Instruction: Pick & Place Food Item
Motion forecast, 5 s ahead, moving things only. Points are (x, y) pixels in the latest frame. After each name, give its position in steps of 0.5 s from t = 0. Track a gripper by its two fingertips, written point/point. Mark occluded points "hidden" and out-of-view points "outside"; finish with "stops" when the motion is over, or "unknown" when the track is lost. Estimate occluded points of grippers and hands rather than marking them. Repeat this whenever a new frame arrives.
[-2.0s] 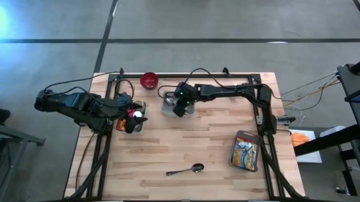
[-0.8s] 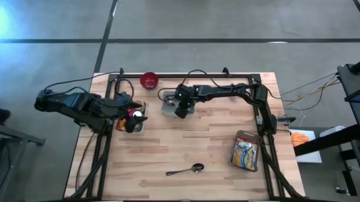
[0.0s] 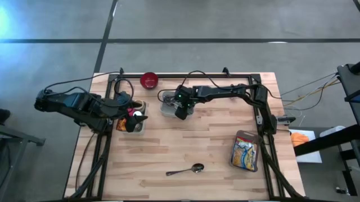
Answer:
robot's left gripper: (142, 105)/(148, 117) (142, 105)/(148, 117) (142, 105)/(148, 117) (142, 104)/(148, 116) (158, 122)/(160, 134) (175, 142)/(175, 155) (179, 146)/(180, 160) (182, 155)/(181, 170) (177, 163)/(178, 178) (177, 162)/(178, 176) (177, 164)/(176, 173)
robot's right gripper: (178, 110)/(182, 104) (178, 113)/(180, 105) (190, 137)/(187, 128) (204, 155)/(203, 151) (204, 150)/(204, 147) stops

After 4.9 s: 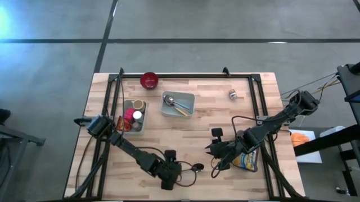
dark metal spoon: (187, 169) (188, 169) (188, 167) (189, 163) (190, 160) (190, 158) (190, 158) (187, 157) (182, 142) (181, 133) (181, 127)
robot's left gripper: (176, 164)/(175, 175) (175, 165)/(175, 170) (176, 165)/(176, 166) (178, 161)/(178, 161) (180, 155)/(181, 160) (186, 151)/(188, 160) (189, 154)/(190, 161) (188, 158)/(188, 158) (182, 145)/(182, 145) (175, 127)/(175, 127) (177, 127)/(177, 127)
robot's right gripper: (206, 152)/(205, 149) (206, 152)/(206, 149) (206, 153)/(206, 150) (206, 153)/(206, 150) (206, 153)/(206, 150) (206, 153)/(206, 150) (206, 153)/(206, 150) (206, 153)/(206, 150) (202, 148)/(202, 145) (198, 135)/(199, 132) (186, 134)/(188, 123)

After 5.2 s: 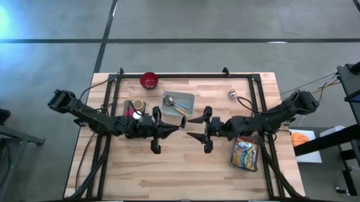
dark metal spoon: (182, 125) (183, 125) (183, 126) (183, 127) (181, 128) (180, 121) (178, 112) (177, 103) stops
robot's left gripper: (178, 128)/(178, 128) (179, 128)/(179, 128) (180, 130)/(180, 130) (180, 131)/(180, 131) (180, 130)/(180, 134) (168, 124)/(167, 133) (166, 122)/(165, 132) (154, 120)/(154, 129) stops
robot's right gripper: (187, 133)/(187, 122) (176, 134)/(176, 123) (171, 134)/(171, 124) (170, 130)/(170, 128) (170, 130)/(170, 130) (174, 122)/(174, 122) (178, 98)/(178, 98) (181, 102)/(181, 102) (182, 105)/(182, 105) (181, 106)/(181, 106) (183, 102)/(183, 102)

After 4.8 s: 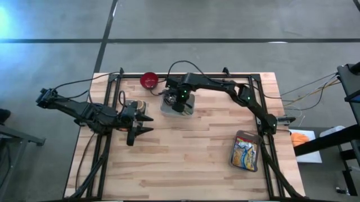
dark metal spoon: (175, 101) (177, 101) (179, 102) (180, 103) (182, 104) (182, 104) (184, 104) (185, 105) (186, 103) (186, 101) (182, 97)
robot's right gripper: (181, 102)/(181, 102) (185, 102)/(185, 102) (181, 100)/(181, 100) (184, 103)/(184, 102) (188, 106)/(188, 106) (189, 107)/(189, 107) (184, 106)/(187, 102) (186, 106)/(189, 101) (186, 104)/(189, 100) (187, 102)/(187, 102) (180, 96)/(180, 96)

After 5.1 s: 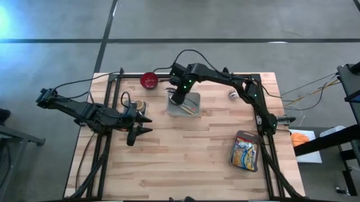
dark metal spoon: (181, 97) (179, 100) (180, 102) (183, 102) (184, 104) stops
robot's right gripper: (179, 96)/(179, 96) (177, 98)/(177, 98) (179, 100)/(179, 100) (183, 100)/(183, 100) (184, 102)/(184, 102) (184, 105)/(184, 105) (181, 108)/(184, 104) (182, 106)/(185, 101) (202, 91)/(207, 87) (220, 84)/(226, 82) (228, 90)/(234, 88)

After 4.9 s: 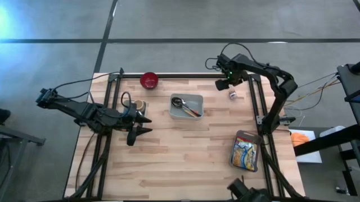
small clear-lidded jar: (233, 94) (233, 94) (233, 94) (233, 94) (233, 94) (224, 90) (211, 86) (205, 96) (188, 113) (186, 119) (183, 124)
robot's left gripper: (152, 122)/(152, 130) (152, 122)/(152, 130) (152, 122)/(152, 130) (152, 122)/(152, 130) (152, 122)/(152, 130) (152, 121)/(152, 129) (157, 112)/(160, 119) (171, 114)/(174, 124) (177, 111)/(180, 119) (183, 117)/(185, 127) (183, 120)/(184, 131)
robot's right gripper: (227, 89)/(233, 86) (229, 92)/(235, 90) (228, 96)/(234, 94) (228, 97)/(234, 95) (226, 98)/(231, 96) (224, 95)/(230, 93) (206, 88)/(210, 86) (202, 97)/(200, 94) (185, 117)/(183, 111) (182, 126)/(178, 118) (180, 129)/(176, 121)

